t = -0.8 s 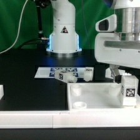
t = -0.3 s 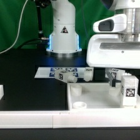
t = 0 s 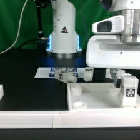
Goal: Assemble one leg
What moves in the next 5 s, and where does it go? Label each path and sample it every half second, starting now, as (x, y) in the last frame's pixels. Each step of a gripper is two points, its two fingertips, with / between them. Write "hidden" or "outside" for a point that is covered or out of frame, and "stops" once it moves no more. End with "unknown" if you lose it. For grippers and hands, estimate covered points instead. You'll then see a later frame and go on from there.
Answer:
gripper: (118, 86)/outside (123, 86)/(136, 88) (126, 85)/(133, 89) (126, 85)/(134, 90) (118, 85)/outside (115, 88)/outside (123, 88)/(135, 89) (126, 86)/(131, 90) (125, 85)/(130, 92) (117, 85)/(138, 92) (113, 86)/outside

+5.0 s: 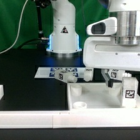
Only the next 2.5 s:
gripper: (113, 86)/outside (121, 87)/(133, 89) (122, 86)/(130, 90) (125, 86)/(126, 91) (125, 86)/(124, 90) (130, 65)/(130, 72)

